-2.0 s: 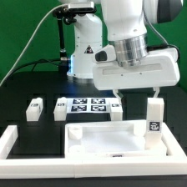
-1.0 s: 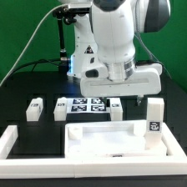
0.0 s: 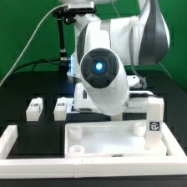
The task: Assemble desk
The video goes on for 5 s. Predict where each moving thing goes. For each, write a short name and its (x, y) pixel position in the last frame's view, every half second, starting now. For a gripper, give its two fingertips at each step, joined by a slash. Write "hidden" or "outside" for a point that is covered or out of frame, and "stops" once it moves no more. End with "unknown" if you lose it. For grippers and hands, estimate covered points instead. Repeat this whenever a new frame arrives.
white desk leg: (116, 109) (116, 109) (116, 109) (114, 97) (106, 91) (109, 93) (97, 100) (88, 105) (81, 108) (75, 111) (73, 116)
gripper: (106, 112)/(129, 112) (107, 114)/(126, 114) (111, 114)/(122, 114) (113, 103)/(124, 103) (100, 93)/(113, 92) (98, 88)/(111, 85) (87, 85)/(100, 82) (66, 75)/(81, 74) (68, 82)/(82, 82) (67, 90)/(82, 90) (66, 97)/(80, 97)

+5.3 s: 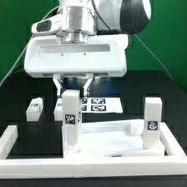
white desk leg: (72, 119) (73, 122) (73, 126) (73, 126) (72, 126) (73, 126) (73, 126) (76, 126) (79, 127) (81, 127) (81, 127)
white desk top: (113, 141) (112, 141) (112, 141) (112, 141) (112, 141) (112, 141) (112, 141) (115, 142) (121, 143) stops
white desk leg: (153, 124) (152, 124) (152, 125) (152, 125) (152, 125) (152, 125) (152, 125) (156, 126) (162, 127) stops
gripper: (65, 97)/(80, 97) (69, 98)/(84, 99) (67, 105)/(81, 106) (61, 105)/(87, 106) (58, 105)/(90, 106) (64, 110)/(95, 108) (60, 112)/(91, 110) (70, 111)/(82, 112) (79, 111)/(83, 115) (82, 111)/(86, 119) (73, 112)/(98, 115)

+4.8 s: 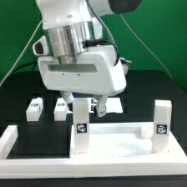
gripper: (75, 111)/(97, 115) (67, 115)/(98, 113) (75, 116)/(90, 115) (81, 114)/(88, 118) (81, 114)/(87, 118) (68, 117)/(97, 116) (66, 121)/(97, 113) (72, 118)/(87, 116) (77, 116)/(86, 119) (83, 115)/(87, 119) (76, 113)/(101, 117)

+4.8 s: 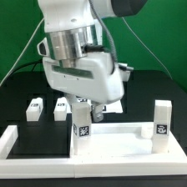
gripper: (78, 113)/(95, 118) (73, 115)/(103, 116) (67, 121)/(100, 115) (73, 119)/(88, 118) (82, 117)/(90, 121) (88, 118)/(91, 123) (89, 117)/(85, 124) (92, 118)/(84, 124) (115, 99)/(103, 110) (121, 97)/(109, 109) (125, 92)/(123, 106)

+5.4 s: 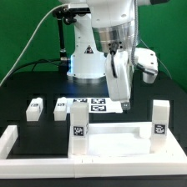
white desk leg: (79, 129) (79, 129) (79, 129) (79, 129) (78, 127) (76, 126) (87, 126) (104, 126) (120, 123) (131, 118) (143, 112)
white desk top: (119, 143) (119, 143) (119, 143) (119, 143) (117, 142) (116, 141) (114, 139) (111, 136) (109, 133) (108, 132) (107, 131)
white desk leg: (160, 127) (160, 127) (160, 127) (160, 127) (157, 126) (155, 126) (153, 120) (148, 111) (139, 103) (125, 99) (110, 94)
gripper: (129, 92)/(127, 106) (119, 106)/(119, 118) (123, 119)/(125, 130) (122, 122)/(124, 135) (123, 127)/(123, 129) (123, 127)/(124, 129) (122, 127)/(122, 129) (90, 122)/(92, 123) (89, 123)/(92, 123) (88, 130)/(91, 130) (84, 132)/(86, 131)

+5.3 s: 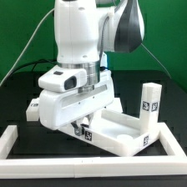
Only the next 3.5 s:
white desk leg: (150, 109) (146, 108) (145, 110) (145, 110) (145, 110) (145, 110) (145, 109) (141, 106)
white desk top: (107, 130) (106, 134) (106, 136) (106, 136) (106, 136) (106, 136) (107, 136) (109, 136)
white desk leg: (101, 92) hidden hidden hidden hidden hidden hidden (77, 106)
gripper: (81, 133)/(83, 132) (86, 134)/(87, 133) (98, 135)/(98, 134) (95, 140)/(98, 136) (93, 150)/(101, 139) (94, 148)/(99, 141) (96, 145)/(97, 144) (105, 145)/(105, 144)

